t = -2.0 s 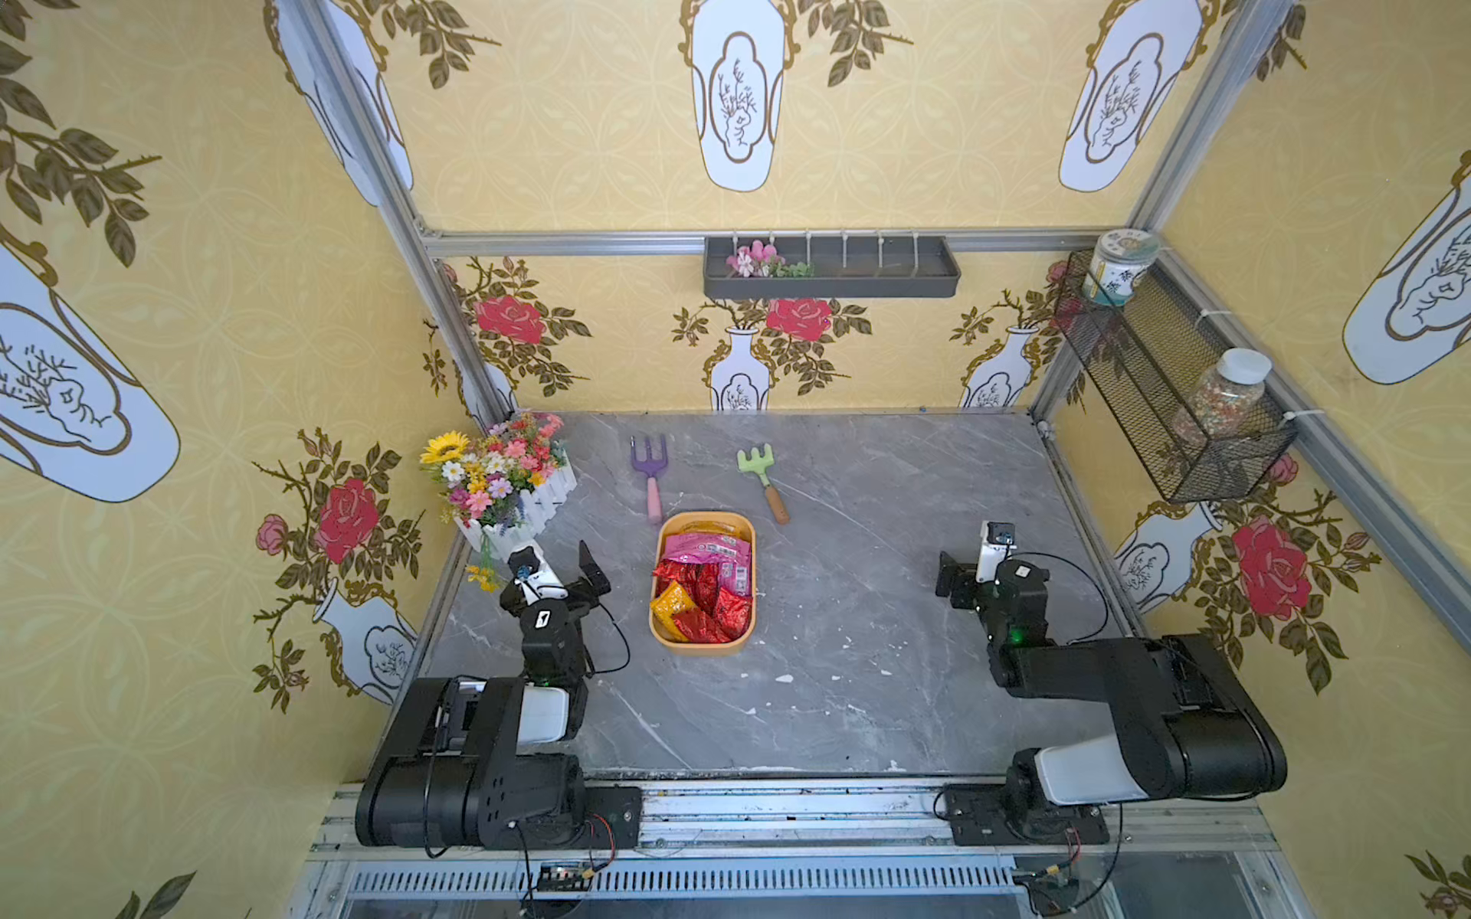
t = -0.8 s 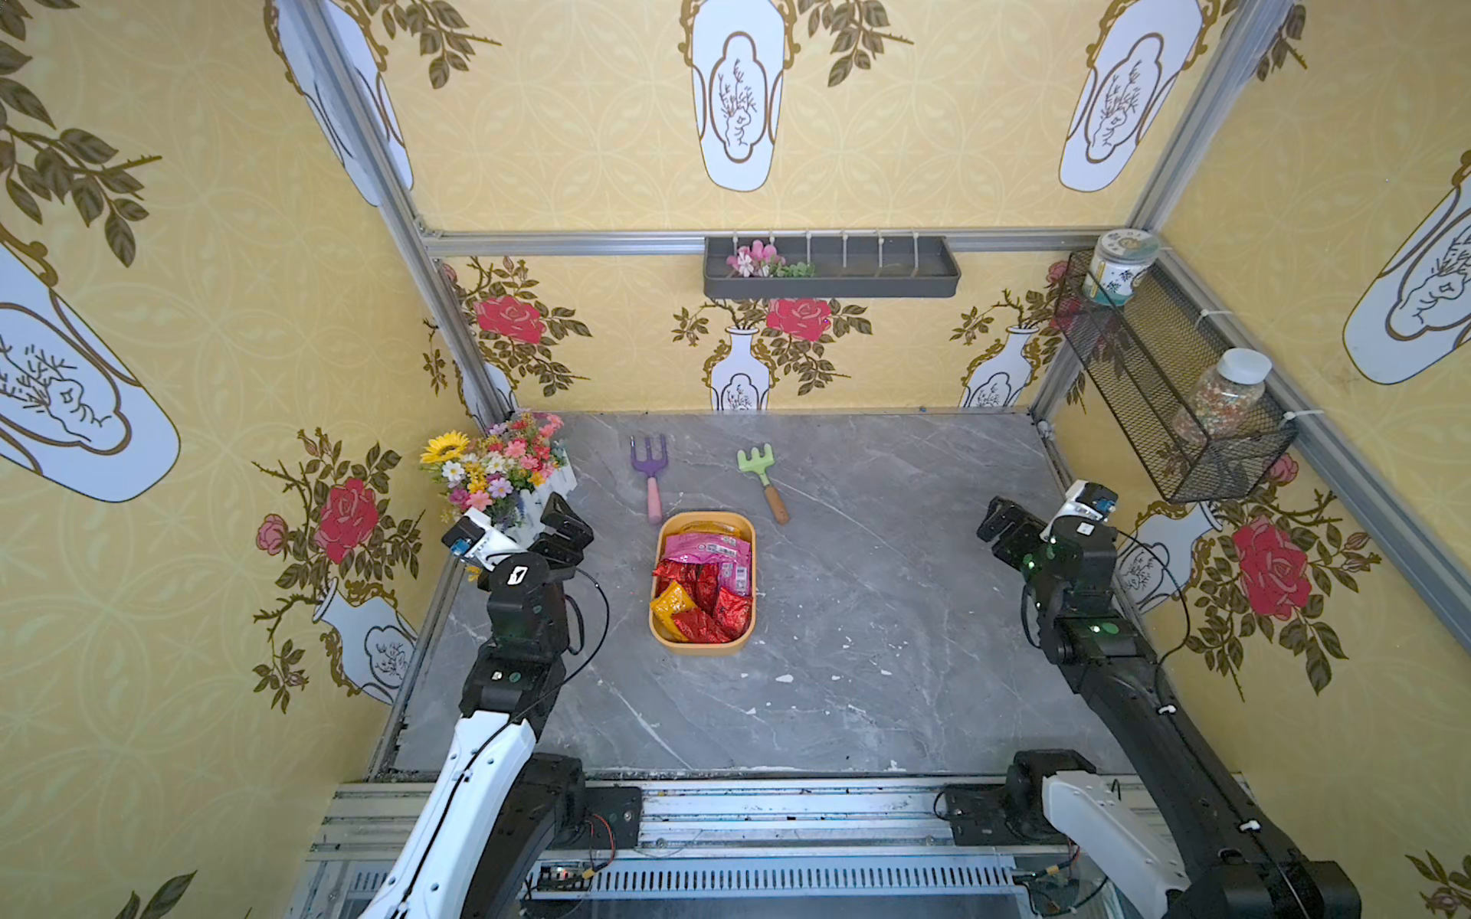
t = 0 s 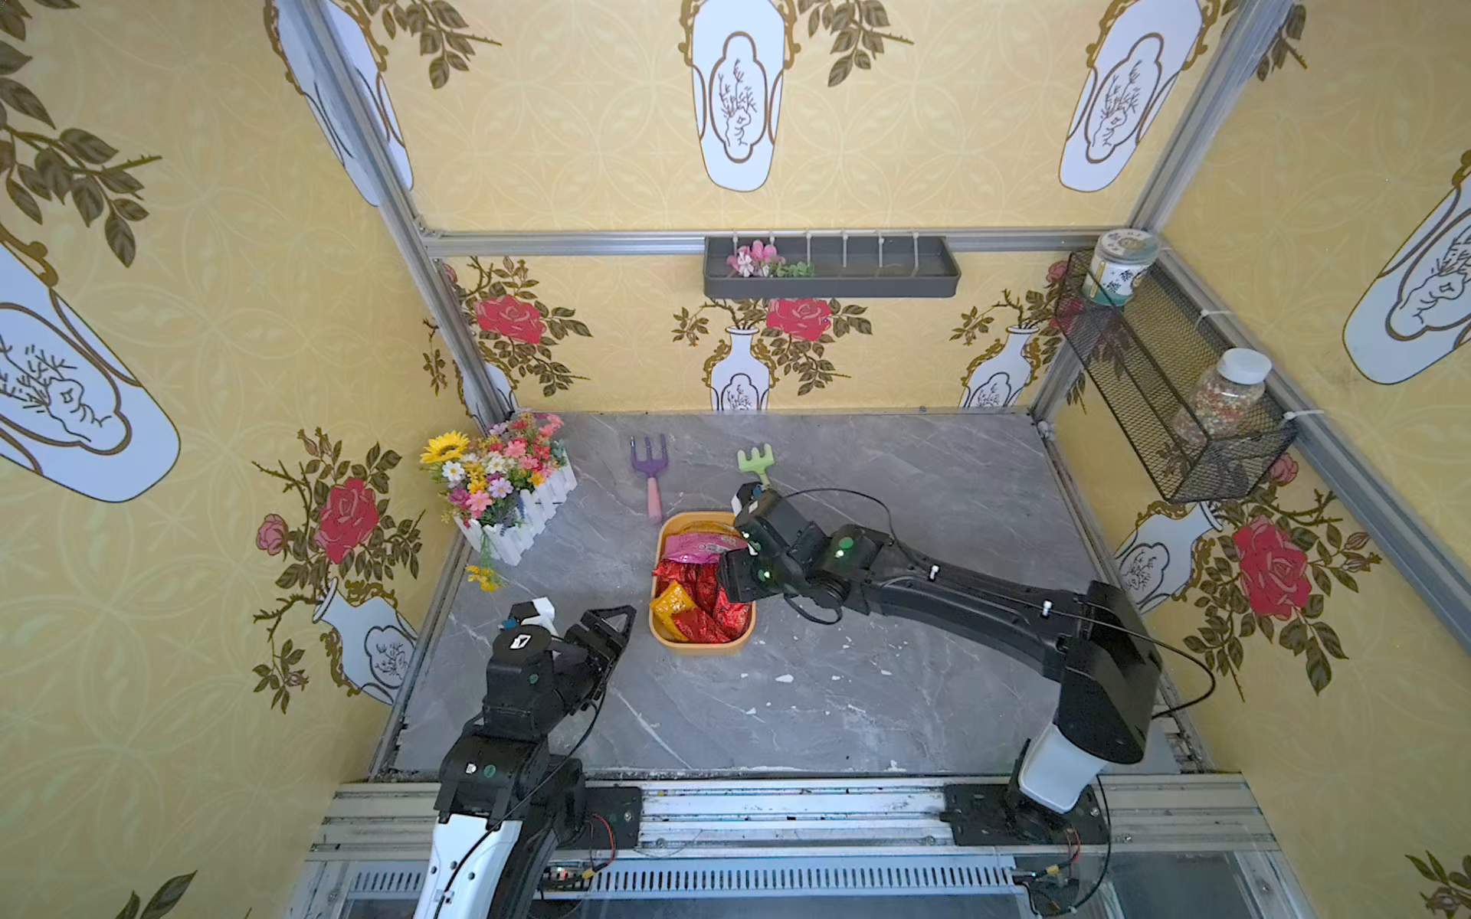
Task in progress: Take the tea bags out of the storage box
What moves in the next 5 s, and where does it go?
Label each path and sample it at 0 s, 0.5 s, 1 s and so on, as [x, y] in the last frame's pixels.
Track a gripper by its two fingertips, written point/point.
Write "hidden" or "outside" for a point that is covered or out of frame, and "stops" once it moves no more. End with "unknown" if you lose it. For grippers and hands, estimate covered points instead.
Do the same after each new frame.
pink tea bag: [703, 547] [703, 547] [703, 547] [703, 547] [703, 547] [707, 543] [709, 539] [711, 535] [712, 531] [728, 533] [740, 535]
robot's left gripper: [616, 644]/[633, 610] [622, 653]/[639, 616] [625, 652]/[643, 613] [628, 652]/[646, 613] [630, 654]/[648, 614] [632, 652]/[648, 612] [636, 626]/[652, 586] [637, 623]/[653, 584] [638, 624]/[654, 584] [643, 612]/[662, 572] [682, 604]/[710, 572]
robot's right gripper: [719, 572]/[756, 564] [703, 536]/[749, 513] [705, 555]/[739, 525] [696, 558]/[726, 527] [696, 563]/[720, 536] [700, 561]/[721, 537] [703, 548]/[729, 522] [700, 562]/[730, 533] [709, 559]/[729, 539] [732, 527]/[754, 510] [832, 513]/[866, 509]

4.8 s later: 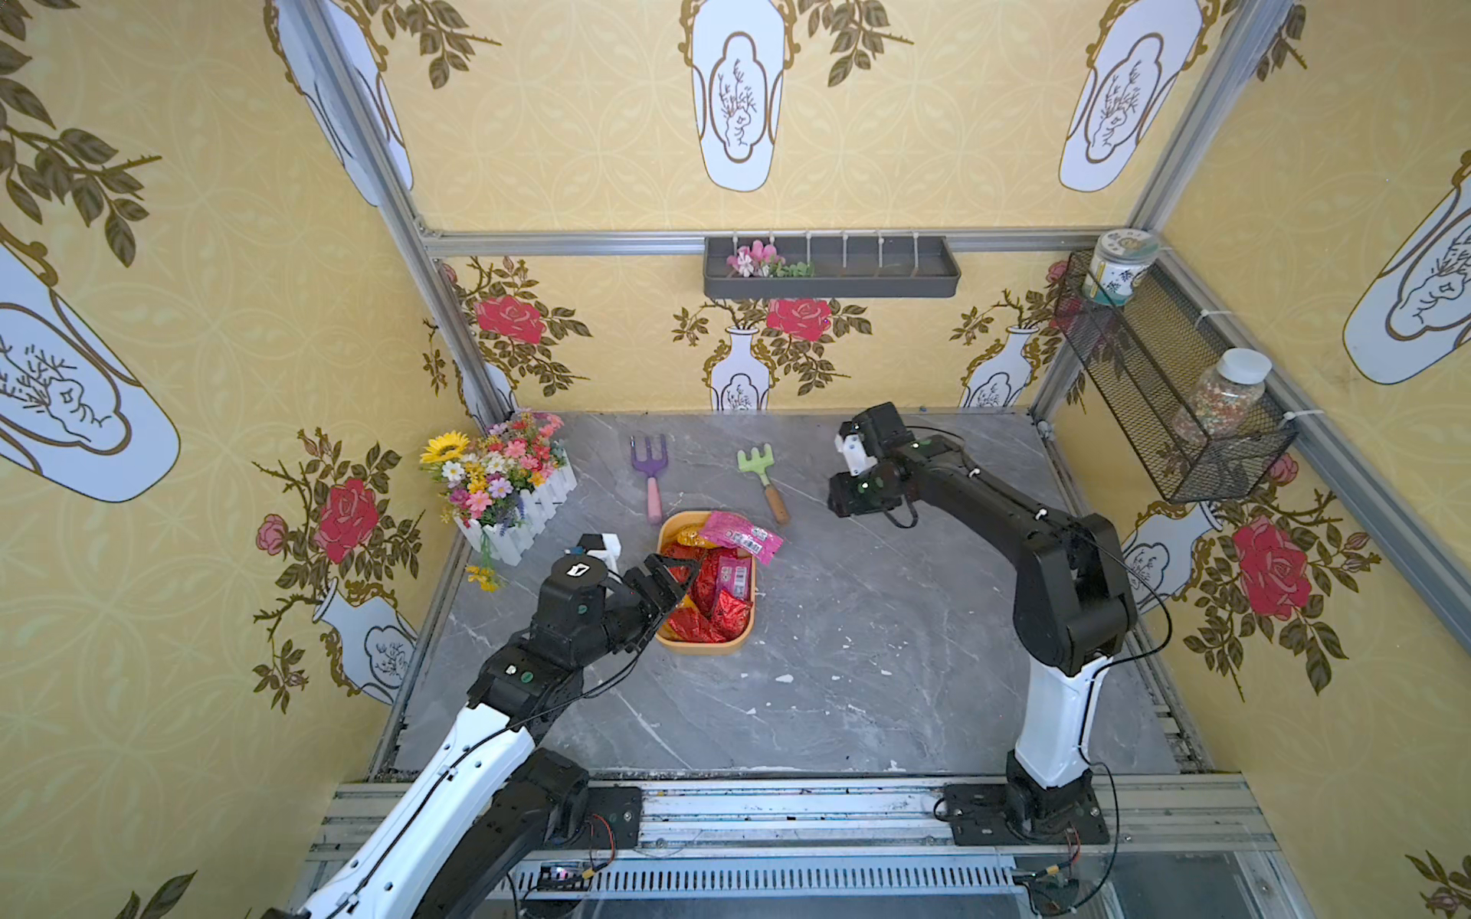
pink tea bag: [740, 535] [740, 535] [740, 538] [740, 541] [761, 532] [826, 519] [863, 515] stops
robot's left gripper: [673, 599]/[699, 565] [670, 605]/[697, 572] [658, 620]/[686, 585] [656, 624]/[684, 588] [657, 624]/[687, 588] [664, 611]/[695, 576] [660, 621]/[689, 586] [653, 626]/[681, 589] [612, 618]/[635, 576] [605, 633]/[625, 589] [610, 637]/[629, 593]
robot's right gripper: [829, 505]/[854, 501] [763, 521]/[802, 506] [715, 543]/[750, 508] [729, 547]/[755, 518] [742, 538]/[759, 519] [836, 507]/[859, 499] [844, 521]/[879, 515] [820, 507]/[864, 495] [721, 597]/[747, 575] [680, 616]/[702, 594] [678, 622]/[693, 607]

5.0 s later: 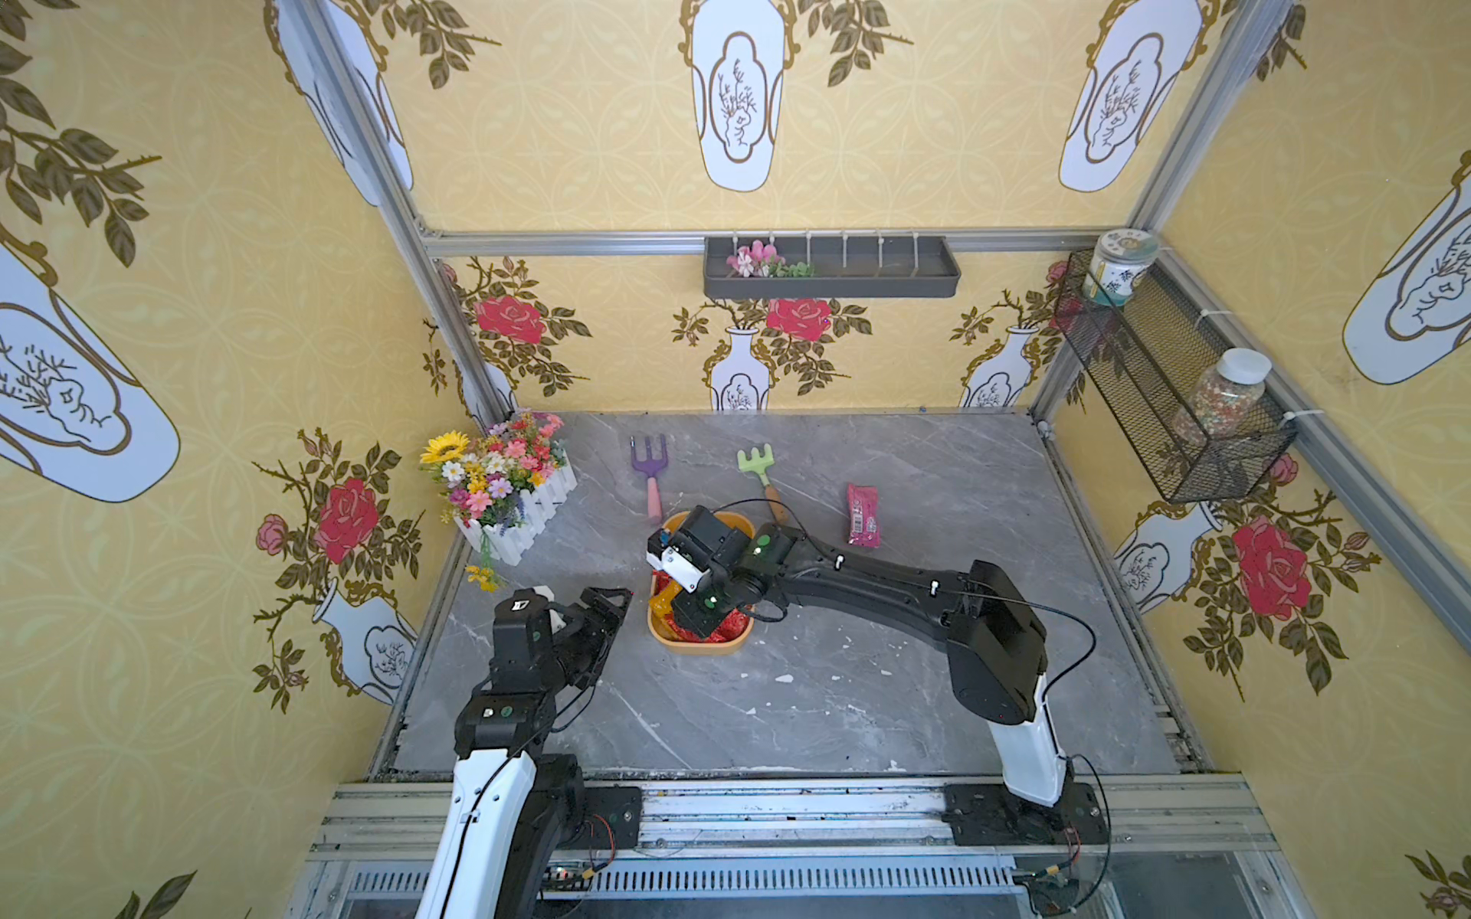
red tea bag: [699, 625] [699, 625] [774, 555] [850, 502] [905, 517] [901, 519] [903, 522] [903, 522] hidden [903, 522] [903, 522]
robot's left gripper: [610, 637]/[629, 593] [612, 636]/[631, 592] [609, 613]/[626, 570] [619, 606]/[636, 566] [630, 615]/[646, 574] [650, 616]/[669, 577] [689, 628]/[719, 594] [680, 635]/[714, 602] [626, 631]/[655, 589] stops
robot's right gripper: [678, 622]/[693, 607] [683, 611]/[685, 609] [702, 564]/[704, 563] [884, 483]/[886, 484] [924, 501]/[925, 503] [917, 496]/[932, 514] [900, 483]/[933, 497] [784, 525]/[817, 521] [728, 569]/[758, 559] [724, 596]/[747, 587] [723, 603]/[746, 594]

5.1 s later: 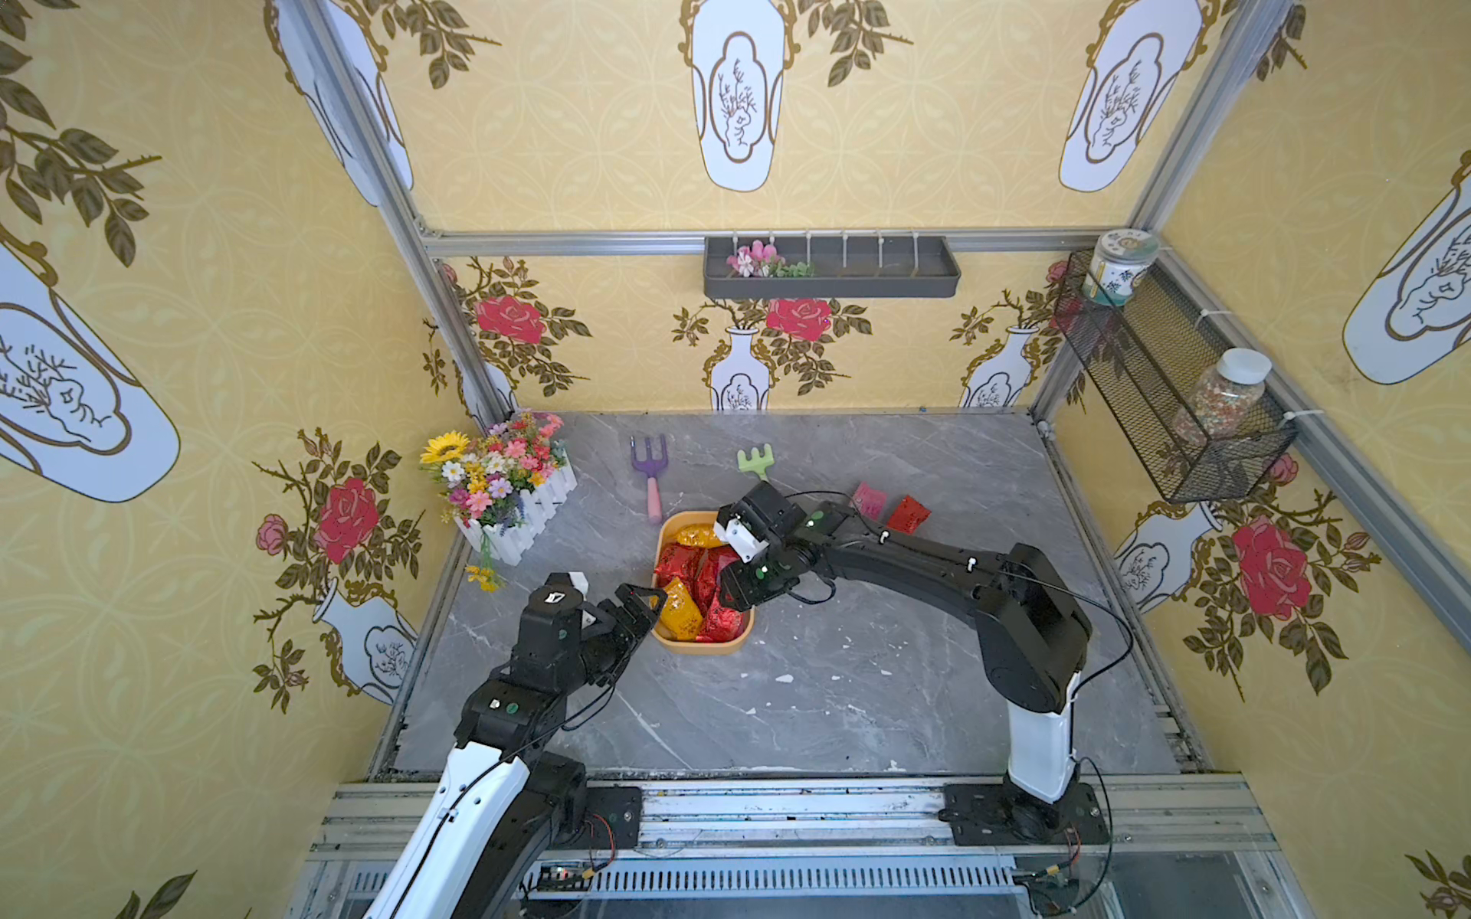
red tea bag: [724, 611] [722, 611] [713, 600] [775, 563] [919, 510] [945, 516] [968, 522] [970, 524] hidden [970, 524] [970, 524]
robot's left gripper: [636, 635]/[665, 595] [637, 638]/[665, 598] [638, 631]/[665, 590] [652, 604]/[677, 566] [701, 608]/[729, 575] [693, 615]/[720, 581] [683, 614]/[713, 578] [644, 593]/[683, 557] [626, 587]/[668, 553] [648, 557]/[697, 540] [650, 562]/[699, 557]
robot's right gripper: [720, 602]/[744, 592] [721, 601]/[737, 593] [721, 587]/[723, 586] [790, 547]/[792, 546] [939, 508]/[940, 510] [988, 524]/[988, 526] [988, 516]/[993, 539] [980, 509]/[1005, 540] [820, 515]/[850, 520] [788, 579]/[822, 574] [805, 601]/[839, 596]

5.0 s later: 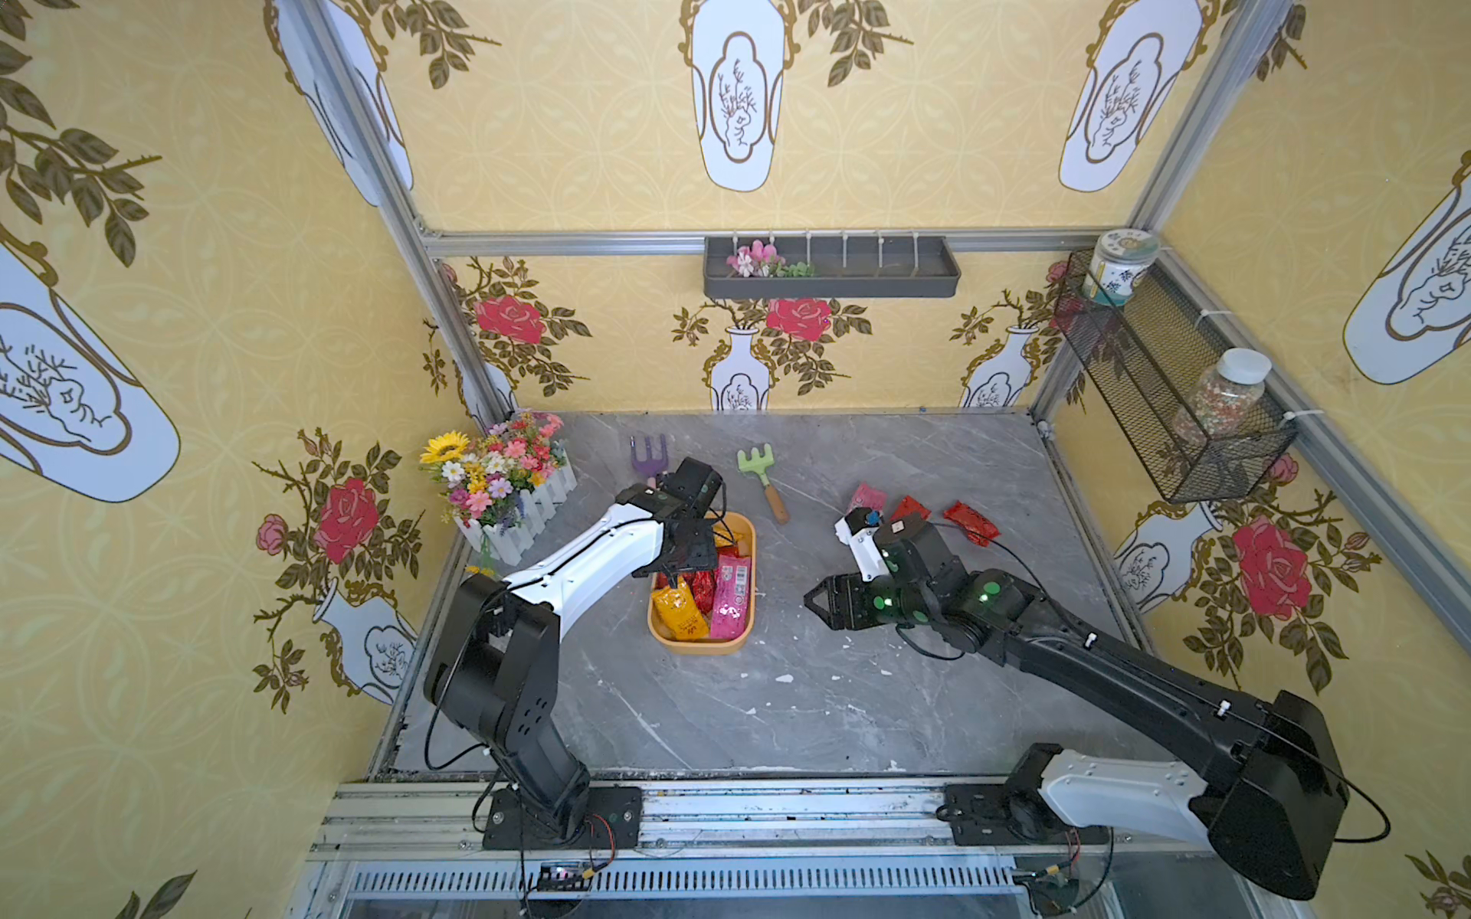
red tea bag: [683, 563] [683, 563] [683, 563] [683, 563] [683, 563] [688, 558] hidden [837, 588] [837, 588] hidden hidden
robot's left gripper: [650, 563]/[699, 557] [648, 561]/[698, 556] [651, 564]/[699, 563] [654, 563]/[691, 562] [658, 557]/[688, 556] [662, 539]/[692, 535] [762, 554]/[792, 550] [813, 572]/[842, 569] [817, 560]/[859, 555] [697, 584]/[744, 564] [604, 633]/[640, 589]
robot's right gripper: [805, 601]/[839, 595] [785, 605]/[819, 597] [768, 617]/[802, 605] [774, 624]/[809, 613] [781, 621]/[816, 610] [818, 597]/[854, 590] [867, 597]/[902, 593] [890, 623]/[926, 619] [897, 615]/[934, 612] [788, 622]/[830, 606] [669, 579]/[709, 564]

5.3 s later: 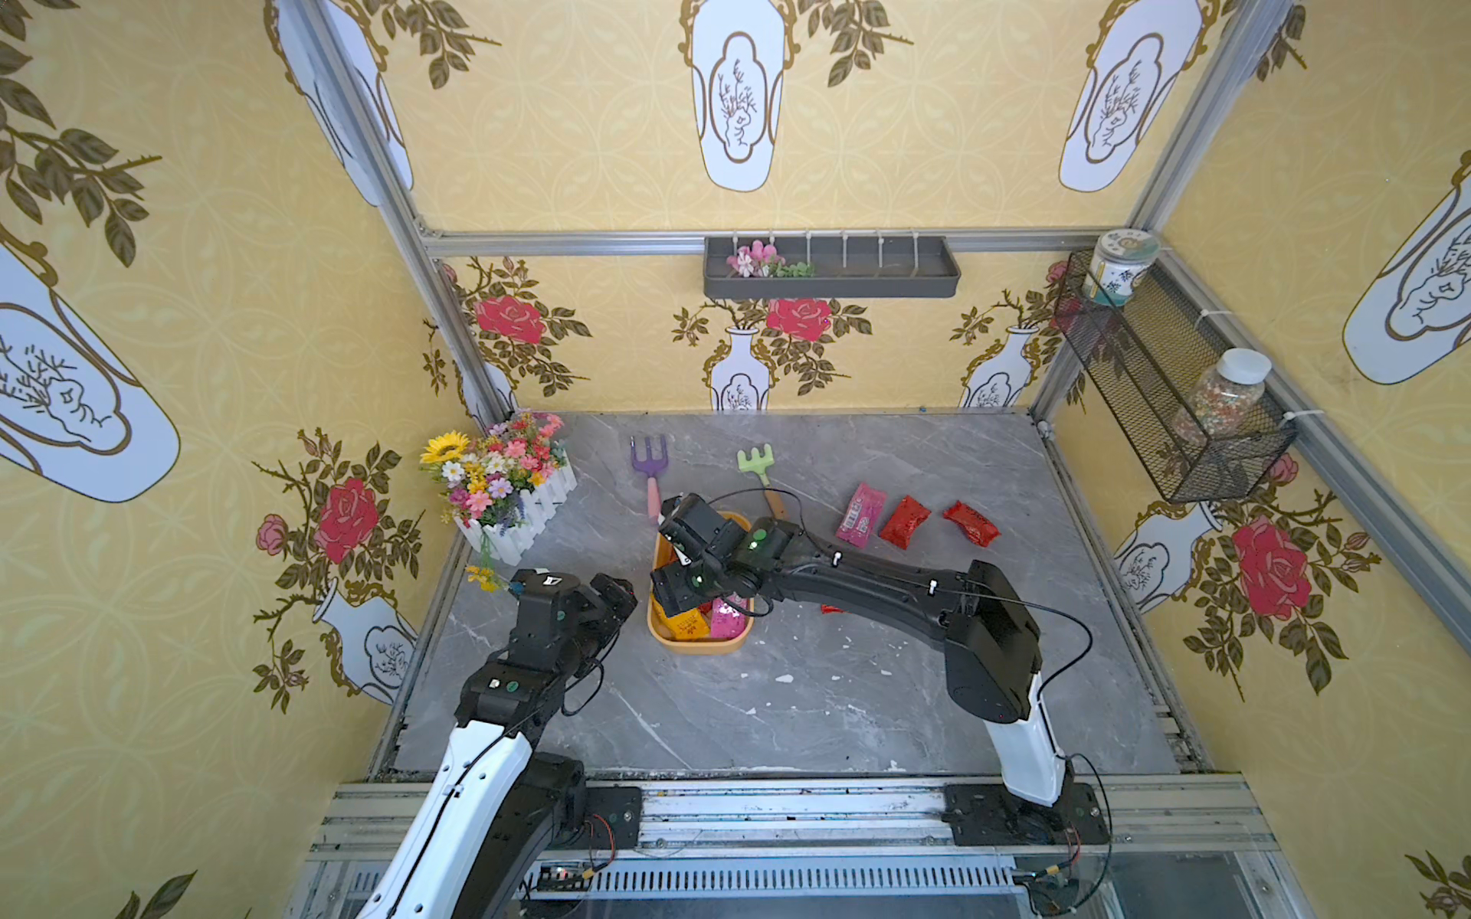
yellow tea bag: [678, 609] [678, 609] [678, 609] [680, 611] [693, 602] [719, 579] [817, 564] [880, 583] stops
robot's left gripper: [597, 630]/[630, 585] [594, 614]/[621, 569] [589, 607]/[616, 561] [590, 608]/[617, 562] [590, 612]/[617, 566] [599, 596]/[628, 553] [703, 597]/[743, 568] [744, 592]/[786, 568] [697, 579]/[740, 549] [673, 556]/[723, 534] [675, 534]/[727, 518]
robot's right gripper: [657, 594]/[699, 576] [651, 608]/[689, 582] [655, 609]/[690, 584] [657, 612]/[690, 588] [662, 608]/[689, 590] [688, 566]/[717, 554] [828, 542]/[858, 540] [868, 568]/[895, 569] [865, 576]/[898, 576] [860, 535]/[904, 532] [788, 570]/[833, 549]

